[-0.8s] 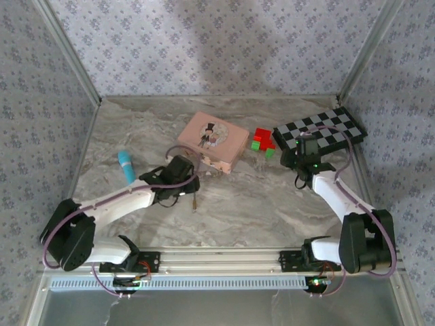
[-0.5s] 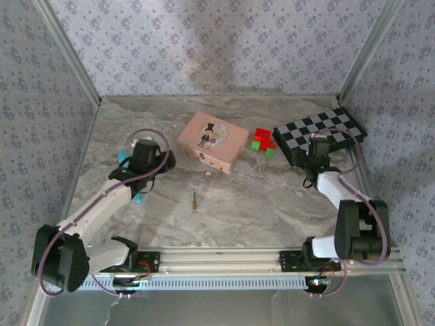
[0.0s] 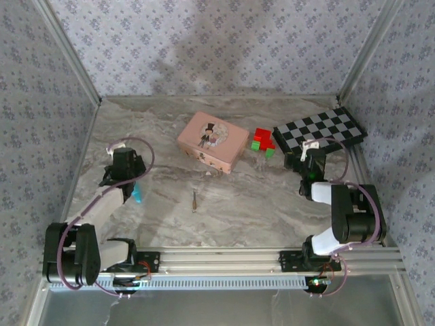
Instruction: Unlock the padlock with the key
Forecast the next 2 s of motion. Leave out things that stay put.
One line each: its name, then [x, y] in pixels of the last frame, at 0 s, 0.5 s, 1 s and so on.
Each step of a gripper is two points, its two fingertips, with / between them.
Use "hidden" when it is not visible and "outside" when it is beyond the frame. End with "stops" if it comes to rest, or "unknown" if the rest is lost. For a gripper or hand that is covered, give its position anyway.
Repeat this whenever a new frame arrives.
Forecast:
robot's left gripper: [115, 168]/[134, 161] [115, 168]/[134, 162] [123, 160]/[143, 158] [121, 157]/[143, 153] [121, 157]/[143, 153]

